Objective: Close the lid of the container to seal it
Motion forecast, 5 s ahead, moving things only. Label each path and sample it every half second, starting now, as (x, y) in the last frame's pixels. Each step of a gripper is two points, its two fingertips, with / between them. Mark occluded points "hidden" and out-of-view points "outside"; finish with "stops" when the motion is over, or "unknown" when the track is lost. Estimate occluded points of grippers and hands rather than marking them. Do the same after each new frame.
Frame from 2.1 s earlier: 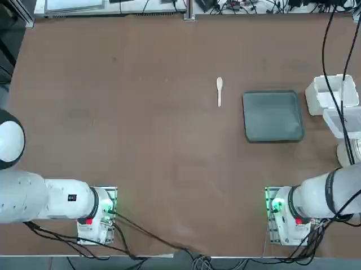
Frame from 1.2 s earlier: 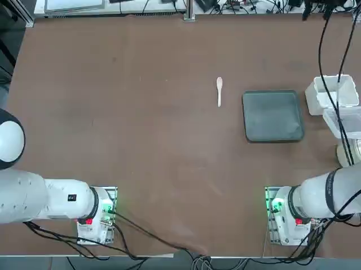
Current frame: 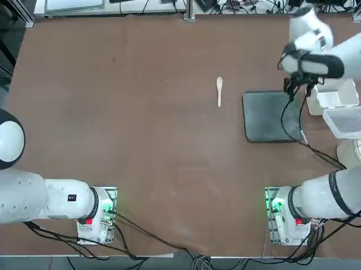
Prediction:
translucent hinged container lid: (345, 122) (345, 122) (345, 122) (345, 122) (345, 122) (345, 122) (345, 122) (345, 121) (346, 119) (346, 113) (347, 107)
right black gripper: (291, 101)/(309, 97) (296, 117)/(305, 114) (303, 128)/(310, 125) (312, 137)/(318, 134) (323, 143)/(328, 141) (325, 143)/(330, 140) (327, 142)/(332, 138) (329, 141)/(334, 137) (331, 138)/(336, 134) (333, 132)/(338, 127) (335, 126)/(340, 121)

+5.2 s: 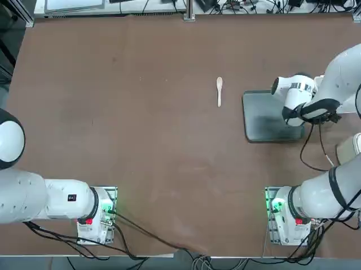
translucent hinged container lid: (347, 103) (347, 96) (346, 89) (346, 86) (346, 86) (345, 86) (344, 86) (341, 88) (338, 91) stops
right black gripper: (336, 123)/(341, 118) (339, 105)/(344, 100) (343, 86)/(348, 81) (344, 65)/(349, 61) (348, 61)/(353, 58) (347, 71)/(353, 69) (342, 75)/(347, 73) (339, 75)/(344, 74) (335, 78)/(340, 76) stops

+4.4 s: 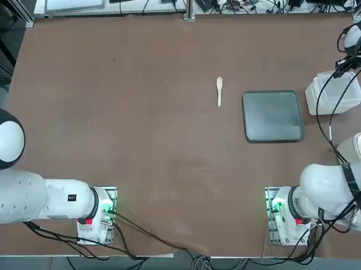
right black gripper: (335, 78)/(340, 76) (335, 78)/(340, 76) (335, 78)/(340, 76) (335, 78)/(340, 76) (335, 77)/(340, 75) (338, 76)/(343, 75) (342, 74)/(347, 73) (344, 72)/(348, 71) (344, 71)/(349, 70) (344, 67)/(349, 66) (345, 52)/(349, 50)

